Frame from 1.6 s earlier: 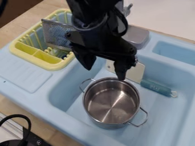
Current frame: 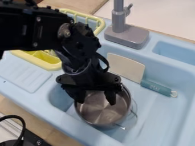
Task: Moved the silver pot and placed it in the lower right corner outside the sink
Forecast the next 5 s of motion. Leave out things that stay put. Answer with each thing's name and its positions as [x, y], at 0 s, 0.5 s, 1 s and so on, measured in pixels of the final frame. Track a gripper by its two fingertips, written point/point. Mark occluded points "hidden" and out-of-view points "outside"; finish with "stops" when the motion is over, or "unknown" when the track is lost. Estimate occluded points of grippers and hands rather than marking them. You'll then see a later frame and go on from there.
silver pot: [103, 105] [98, 107] [98, 107] [98, 107] [98, 107] [96, 106] [94, 105] [96, 95] [95, 76] [74, 66] [26, 65]
black robot gripper: [81, 103]/[113, 105] [76, 101]/[108, 102] [83, 92]/[115, 93] [94, 97]/[127, 99] [105, 110]/[140, 116] [109, 111]/[132, 115] [114, 112]/[125, 114] [118, 104]/[123, 107] [119, 84]/[125, 86] [101, 72]/[107, 74] [54, 67]/[60, 69]

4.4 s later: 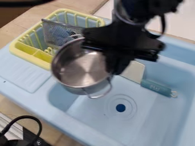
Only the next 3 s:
silver pot: [83, 66] [35, 65] [23, 61] [23, 60] [20, 61] stops
black robot gripper: [110, 73]/[116, 75] [63, 68]/[70, 70] [47, 61]/[54, 63] [46, 59]/[53, 61] [40, 56]/[53, 57] [36, 49]/[60, 49] [31, 42]/[67, 40]

